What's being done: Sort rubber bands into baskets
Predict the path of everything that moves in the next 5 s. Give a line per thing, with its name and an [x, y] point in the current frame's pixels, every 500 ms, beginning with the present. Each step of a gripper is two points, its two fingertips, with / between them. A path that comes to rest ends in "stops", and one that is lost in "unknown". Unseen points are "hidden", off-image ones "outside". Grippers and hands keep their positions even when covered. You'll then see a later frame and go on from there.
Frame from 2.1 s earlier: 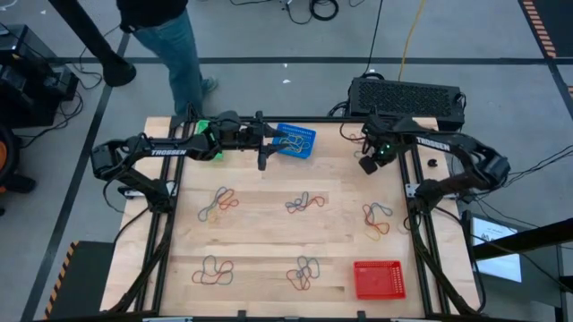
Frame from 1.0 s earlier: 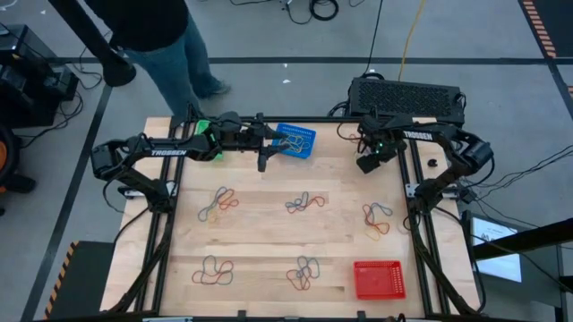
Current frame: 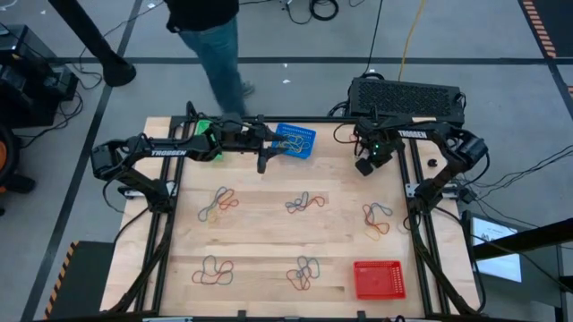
yellow rubber band: hidden hidden [367, 140] [363, 140] [357, 146] [349, 152] [346, 155] [346, 155] [334, 150] [315, 143] [301, 140]
gray rubber band: [368, 157] [368, 157] [367, 159] [360, 163] stops
robot's left gripper: [288, 140]/[289, 149] [288, 140]/[289, 149] [293, 155]/[292, 165] [303, 163]/[302, 173] [325, 155]/[324, 165] [340, 148]/[341, 158] [344, 150]/[344, 159] [343, 151]/[344, 157] [342, 154]/[342, 154] [319, 145]/[319, 145] [300, 127]/[300, 127]
robot's right gripper: [382, 167]/[383, 167] [386, 168]/[386, 168] [377, 156]/[377, 156] [366, 136]/[366, 136] [353, 144]/[353, 144] [349, 152]/[349, 152] [348, 151]/[348, 151] [348, 150]/[348, 150] [348, 151]/[348, 151] [351, 158]/[353, 155] [354, 154]/[356, 150]

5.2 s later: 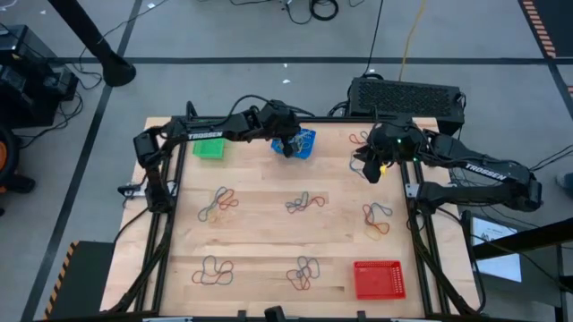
robot's left gripper: [298, 131]/[298, 131] [292, 132]/[292, 133] [292, 132]/[295, 141] [326, 177]/[325, 188] [349, 203]/[350, 214] [369, 221]/[369, 232] [371, 231]/[368, 240] [377, 233]/[373, 242] [370, 233]/[366, 242] [367, 232]/[365, 238] [365, 232]/[365, 232]
robot's right gripper: [354, 156]/[355, 152] [352, 155]/[354, 151] [352, 155]/[354, 151] [362, 170]/[364, 167] [365, 189]/[367, 186] [377, 193]/[379, 189] stops

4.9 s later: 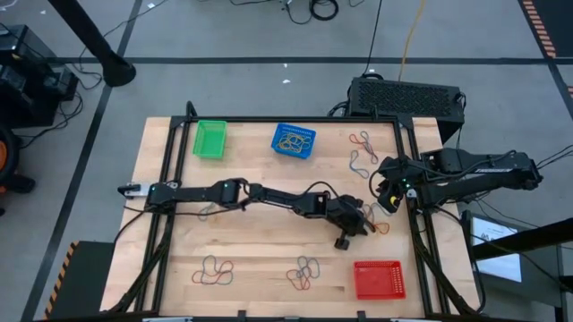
yellow rubber band: [375, 229] [364, 224] [348, 220] [341, 218] [337, 216] [333, 215] [333, 214] [332, 211] [330, 207] hidden hidden
red rubber band: [375, 219] [367, 222] [350, 222] [343, 222] [340, 221] [337, 221] [337, 221] [341, 224] [347, 223] [353, 212] [370, 191]
robot's left gripper: [366, 233]/[366, 233] [356, 226]/[356, 226] [336, 210]/[336, 210] [332, 201]/[332, 201] [327, 207]/[327, 207] [326, 208]/[326, 208] [325, 208]/[325, 208] [325, 207]/[325, 207] [325, 206]/[324, 206] [321, 210]/[321, 210] [316, 191]/[316, 191]
robot's right gripper: [377, 191]/[379, 187] [375, 190]/[376, 186] [373, 186]/[375, 181] [365, 198]/[366, 194] [348, 218]/[348, 214] [342, 235]/[341, 231] [341, 235]/[340, 231] [344, 234]/[344, 234] [351, 219]/[351, 219] [359, 203]/[359, 203] [372, 194]/[372, 194]

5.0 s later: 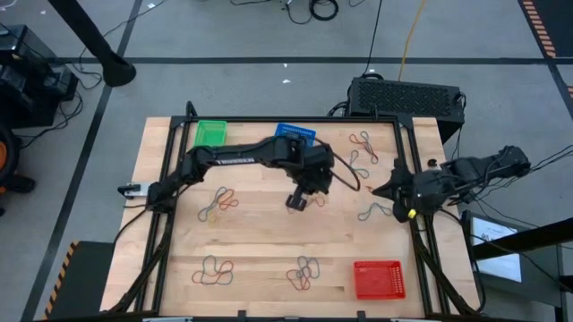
red rubber band: [370, 191] [373, 200] [374, 204] [374, 206] [375, 207] hidden hidden hidden [381, 210] stops
robot's left gripper: [316, 191]/[316, 191] [309, 148]/[309, 148] [301, 133]/[301, 133] [296, 132]/[296, 132] [294, 126]/[295, 132] [271, 130]/[273, 138] [255, 141]/[257, 150] [224, 201]/[228, 210] [213, 215]/[218, 223] [207, 217]/[211, 225] [210, 217]/[213, 225]
robot's right gripper: [372, 194]/[372, 194] [384, 202]/[384, 202] [387, 205]/[387, 205] [386, 207]/[388, 203] [380, 203]/[382, 198] [369, 204]/[370, 198] [343, 199]/[343, 193] [330, 206]/[330, 199] [311, 202]/[311, 197] [307, 192]/[306, 188] [307, 190]/[306, 186]

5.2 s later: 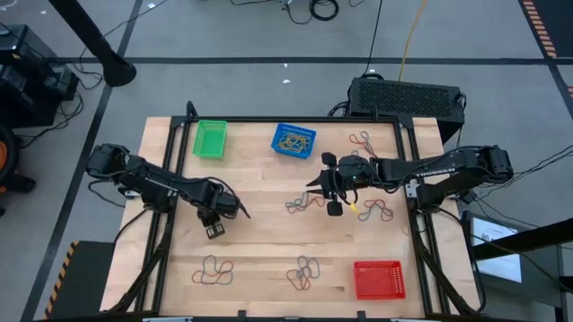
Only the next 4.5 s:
yellow rubber band: hidden hidden [223, 204] [228, 193] [245, 174] [279, 143] [288, 136] [294, 137] [296, 141] [296, 142]
robot's left gripper: [211, 218]/[212, 221] [218, 212]/[218, 213] [225, 204]/[225, 204] [225, 191]/[225, 191] [243, 171]/[243, 171] [281, 140]/[281, 140] [286, 127]/[286, 127] [294, 127]/[294, 127] [294, 133]/[294, 133] [288, 130]/[290, 135]
robot's right gripper: [307, 190]/[306, 186] [307, 190]/[307, 186] [307, 191]/[307, 186] [309, 192]/[309, 187] [310, 182]/[309, 178] [315, 156]/[316, 152] [319, 139]/[319, 139] [324, 134]/[324, 134] [325, 137]/[325, 137] [324, 139]/[324, 139]

